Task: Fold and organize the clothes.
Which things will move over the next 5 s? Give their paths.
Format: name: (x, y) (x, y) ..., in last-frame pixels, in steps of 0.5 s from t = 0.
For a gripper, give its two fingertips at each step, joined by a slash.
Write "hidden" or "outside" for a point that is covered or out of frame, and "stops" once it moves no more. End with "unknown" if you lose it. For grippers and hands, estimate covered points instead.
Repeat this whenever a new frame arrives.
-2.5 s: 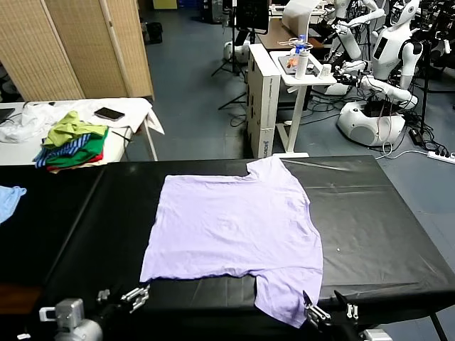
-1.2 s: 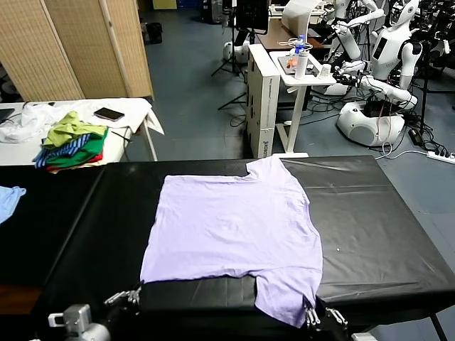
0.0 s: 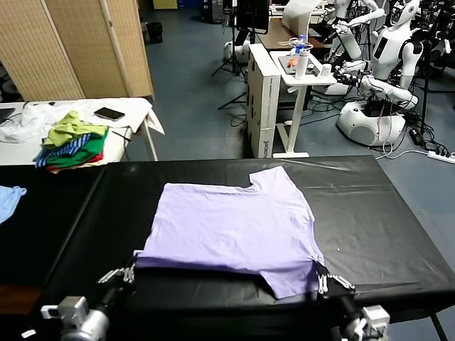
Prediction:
lavender T-shirt: (237, 230) (235, 224) (234, 220) (235, 221) (235, 221) (235, 221) (232, 223) (226, 232) (220, 244) stops
robot's left gripper: (135, 257)/(138, 257) (143, 240)/(146, 240) (140, 237)/(143, 237) (130, 240)/(153, 241) (126, 253)/(155, 253) (128, 257)/(153, 257) (139, 259)/(142, 259) (131, 270)/(133, 270) (117, 283)/(121, 283) (100, 279)/(134, 280) (121, 227)/(148, 227)
robot's right gripper: (316, 249)/(313, 250) (311, 230)/(308, 230) (305, 226)/(302, 227) (323, 244)/(295, 250) (330, 254)/(302, 259) (323, 257)/(310, 258) (316, 262)/(313, 262) (319, 270)/(317, 271) (322, 279)/(307, 283) (333, 238)/(304, 244) (317, 198)/(292, 201)

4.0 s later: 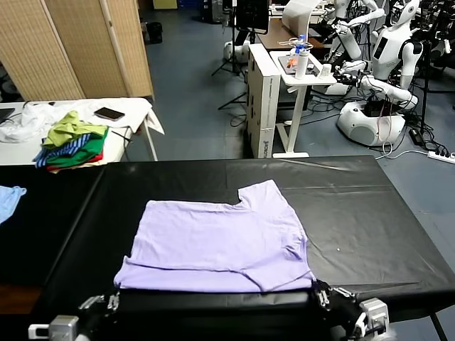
robot's left gripper: (117, 283)/(121, 283) (100, 279)/(134, 280) (121, 227)/(148, 227) (134, 200)/(158, 202) (134, 201)/(158, 201) (139, 202)/(160, 202) (149, 205)/(154, 205) (149, 203)/(151, 203) (142, 206)/(145, 206) (142, 214)/(145, 214) (142, 216)/(144, 216)
robot's right gripper: (322, 279)/(307, 283) (333, 238)/(304, 244) (317, 198)/(292, 201) (299, 186)/(276, 189) (291, 189)/(269, 192) (290, 193)/(270, 196) (281, 193)/(276, 194) (282, 184)/(280, 184) (290, 190)/(284, 191) (288, 189)/(266, 193) (275, 193)/(272, 194)

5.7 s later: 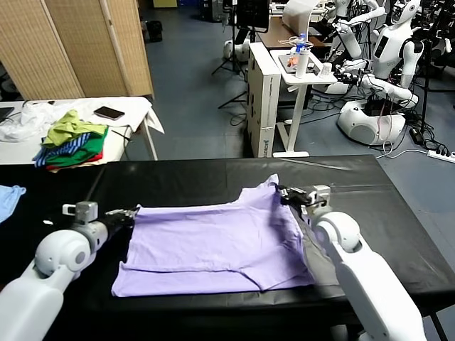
lavender T-shirt: (219, 247) (217, 253) (215, 259) (215, 260) (215, 262) (212, 265) (211, 266) (213, 265) (214, 264) (215, 262) (218, 260)
robot's left gripper: (138, 209)/(141, 209) (136, 211)/(139, 211) (136, 226)/(138, 226) (132, 238)/(135, 239) (128, 248)/(131, 248) (126, 259)/(129, 259) (111, 262)/(134, 265) (114, 242)/(143, 243) (115, 247)/(142, 246) (134, 245)/(137, 245) (145, 233)/(147, 233)
robot's right gripper: (281, 185)/(279, 185) (295, 206)/(292, 207) (299, 233)/(297, 234) (299, 241)/(297, 242) (300, 243)/(297, 244) (297, 246)/(295, 247) (309, 237)/(284, 246) (308, 220)/(282, 223) (300, 223)/(279, 224) (297, 222)/(295, 222) (305, 227)/(302, 227)

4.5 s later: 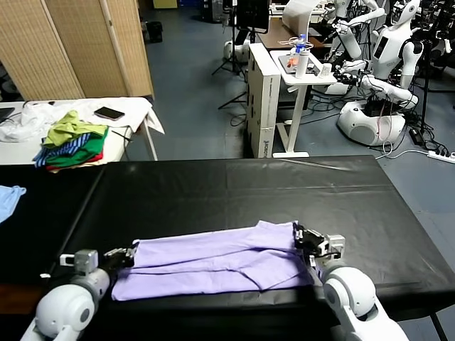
lavender T-shirt: (215, 262) (218, 260) (219, 259) (219, 259) (219, 259) (219, 259) (211, 258) (181, 256) (162, 255) (180, 254) (190, 254)
robot's left gripper: (134, 245)/(137, 245) (145, 233)/(147, 233) (138, 228)/(151, 229) (123, 240)/(150, 240) (118, 253)/(143, 249) (129, 254)/(143, 252) (136, 253)/(140, 252) (111, 243)/(114, 243) (68, 243)/(72, 244) (132, 239)/(135, 239) (186, 242)/(188, 242)
robot's right gripper: (297, 222)/(295, 222) (305, 227)/(302, 227) (315, 226)/(293, 226) (325, 228)/(297, 230) (325, 228)/(297, 230) (322, 226)/(295, 228) (319, 223)/(292, 226) (317, 224)/(291, 226) (316, 226)/(289, 229) (325, 233)/(297, 234) (325, 237)/(297, 238)

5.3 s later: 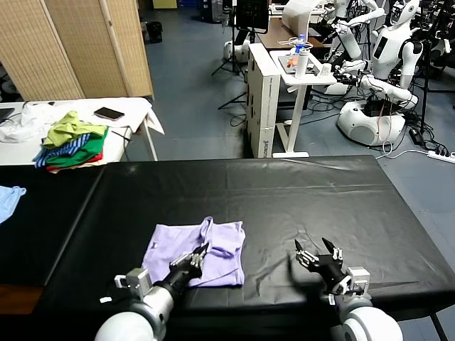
lavender T-shirt: (194, 254) (196, 254) (196, 254) (197, 254) (197, 254) (197, 254) (197, 254) (197, 254) (197, 254) (198, 255) (203, 259)
robot's left gripper: (204, 247)/(207, 247) (210, 241)/(213, 241) (217, 242)/(220, 242) (218, 242)/(221, 242) (218, 242)/(242, 240) (164, 221)/(192, 222) (154, 230)/(182, 231) (152, 235)/(181, 236) (153, 239)/(181, 239) stops
robot's right gripper: (324, 238)/(297, 239) (322, 238)/(294, 239) (323, 239)/(295, 240) (321, 239)/(293, 240) (306, 235)/(278, 240) (258, 234)/(234, 253) (246, 256)/(221, 272) (241, 265)/(216, 274) (242, 282)/(219, 282) (235, 279)/(221, 278) (240, 279)/(238, 279)

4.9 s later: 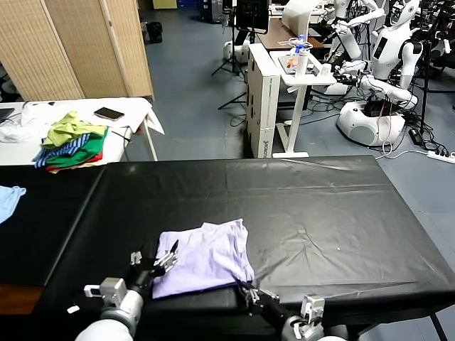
lavender T-shirt: (203, 259) (203, 259) (203, 259) (203, 259) (200, 256) (182, 249) (151, 241) (121, 232) (129, 234) (153, 241) (159, 244)
robot's left gripper: (151, 241)/(180, 242) (149, 242)/(177, 242) (146, 252)/(172, 247) (147, 262)/(171, 254) (161, 258)/(166, 256) (154, 243)/(157, 243) (123, 233)/(127, 233) (56, 205)/(60, 206) (127, 212)/(131, 212) (180, 230)/(186, 230) (170, 227)/(198, 231)
robot's right gripper: (235, 279)/(233, 279) (251, 275)/(235, 277) (278, 254)/(250, 258) (281, 251)/(253, 255) (281, 249)/(253, 253) (294, 241)/(265, 245) (296, 242)/(268, 246) (291, 245)/(264, 247) (297, 247)/(269, 250) (290, 247)/(262, 250) (251, 242)/(225, 246)

